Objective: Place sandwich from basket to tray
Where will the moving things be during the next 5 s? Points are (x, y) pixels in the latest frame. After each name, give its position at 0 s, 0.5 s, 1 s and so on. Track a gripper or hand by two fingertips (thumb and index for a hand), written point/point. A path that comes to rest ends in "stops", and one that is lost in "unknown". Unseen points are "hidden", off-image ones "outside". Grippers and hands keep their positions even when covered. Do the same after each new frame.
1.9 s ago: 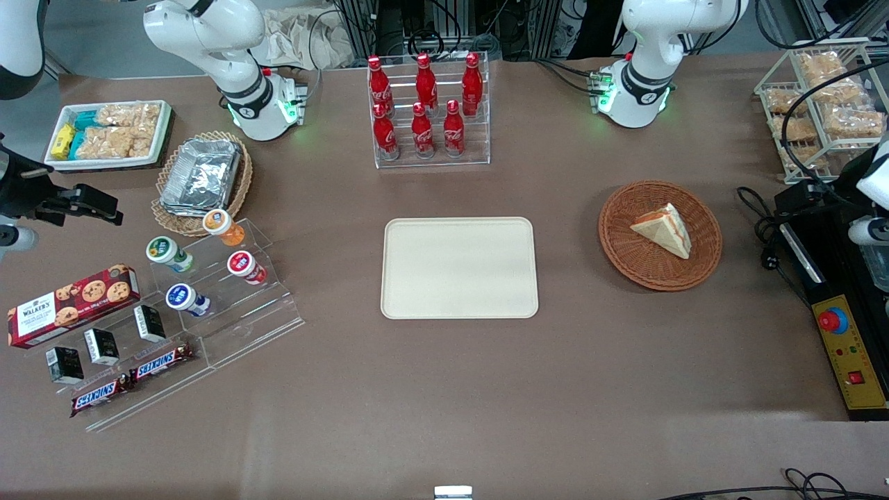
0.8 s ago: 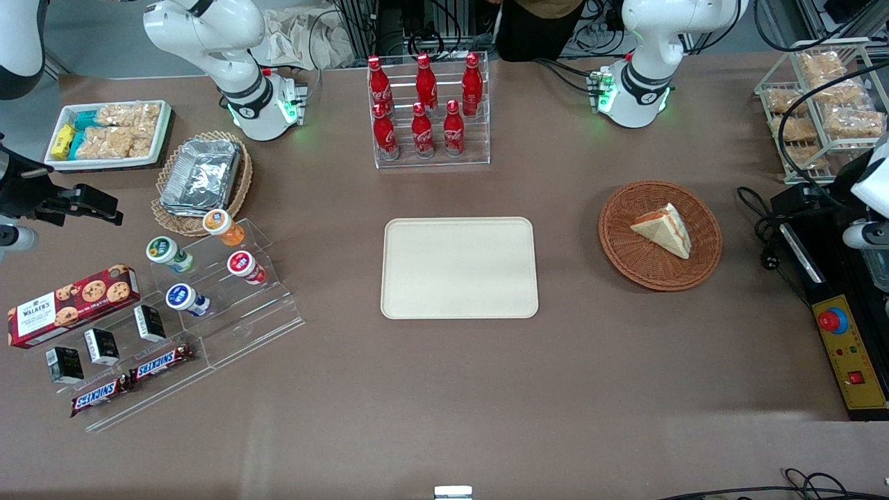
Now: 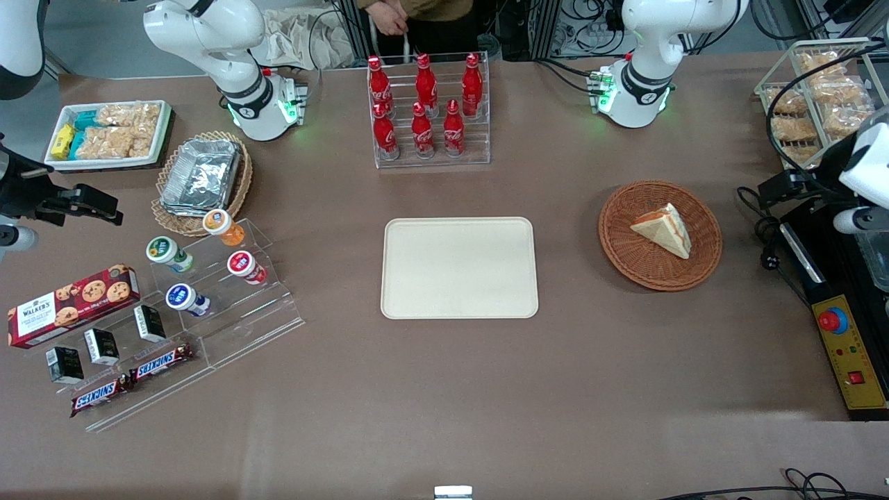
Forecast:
person's hand: (406, 22)/(401, 33) (426, 9)/(420, 15) outside outside outside (458, 4)/(453, 10) outside outside outside outside outside
gripper: (761, 204)/(817, 198) (726, 193)/(768, 180) (708, 196)/(740, 180) (685, 213)/(709, 192) (675, 225)/(692, 199) (663, 235)/(678, 207) (651, 240)/(666, 212) (655, 240)/(671, 212) (669, 233)/(686, 204) (665, 235)/(679, 206) (660, 239)/(673, 211)

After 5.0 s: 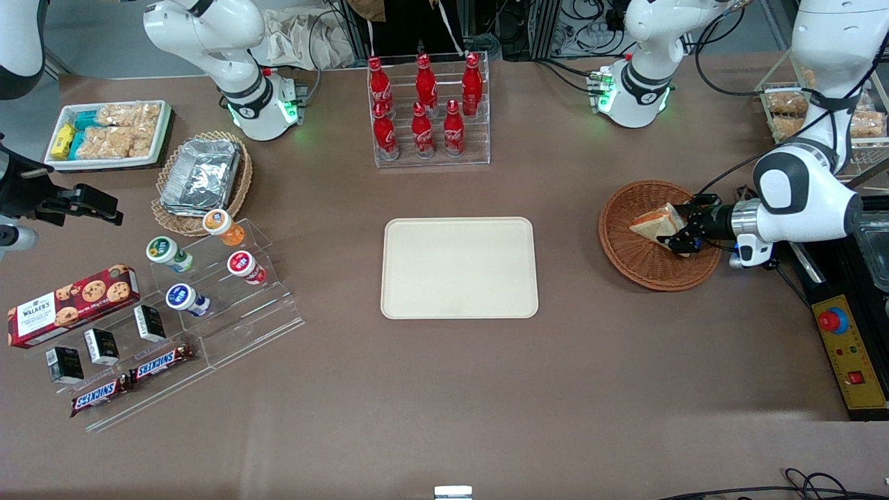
triangular sandwich: (664, 229) (668, 230) (672, 230) (691, 227) (725, 220) (706, 221) (625, 233) (563, 246) (538, 254) (526, 264) (524, 268)
person's hand: outside outside outside (393, 28)/(384, 39) (443, 16)/(434, 26) (493, 13)/(486, 21) (556, 17)/(546, 27) (579, 28)/(566, 36) outside outside outside
gripper: (660, 239)/(673, 211) (657, 234)/(662, 219) (659, 234)/(662, 227) (688, 222)/(692, 215) (732, 210)/(737, 203) (699, 211)/(706, 205) (615, 221)/(624, 217) (557, 234)/(566, 231) (530, 245)/(539, 243) (517, 251)/(525, 250) (519, 254)/(527, 253)

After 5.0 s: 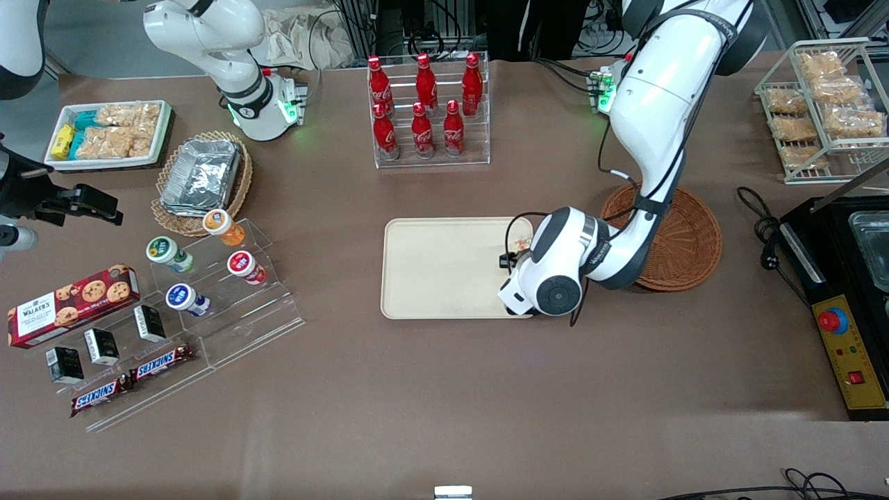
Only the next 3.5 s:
gripper: (519, 254)/(527, 253) (513, 254)/(532, 253) (505, 259)/(542, 256) (542, 259)/(583, 252) (594, 261)/(639, 249) (654, 257)/(704, 248) (735, 242)/(791, 240) (782, 230)/(843, 227)

